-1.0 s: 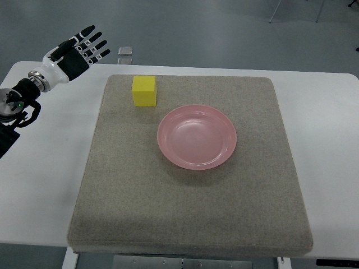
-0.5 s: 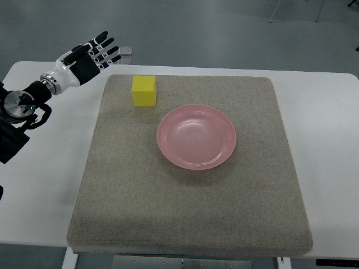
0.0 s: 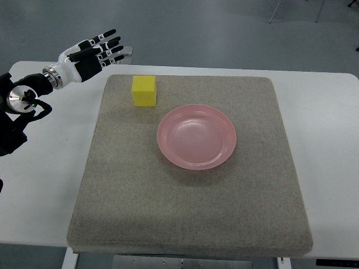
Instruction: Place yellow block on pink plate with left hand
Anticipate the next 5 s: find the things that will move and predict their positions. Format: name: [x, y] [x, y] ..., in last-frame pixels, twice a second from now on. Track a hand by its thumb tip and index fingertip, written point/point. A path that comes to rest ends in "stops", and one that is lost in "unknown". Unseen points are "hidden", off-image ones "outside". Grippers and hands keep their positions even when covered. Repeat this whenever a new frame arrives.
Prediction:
yellow block: [144, 91] [144, 91] [144, 91] [144, 91] [144, 92] [150, 75] [195, 115] [197, 130] [197, 136] stops
black and white robot hand: [118, 43]/[115, 31] [140, 71]/[140, 41] [140, 98]/[149, 64] [147, 105]/[159, 71] [148, 105]/[158, 86] [154, 88]/[163, 68] [196, 130]/[213, 109] [193, 144]/[217, 119] [192, 141]/[220, 105] [179, 90]/[191, 56] [157, 42]/[152, 17]

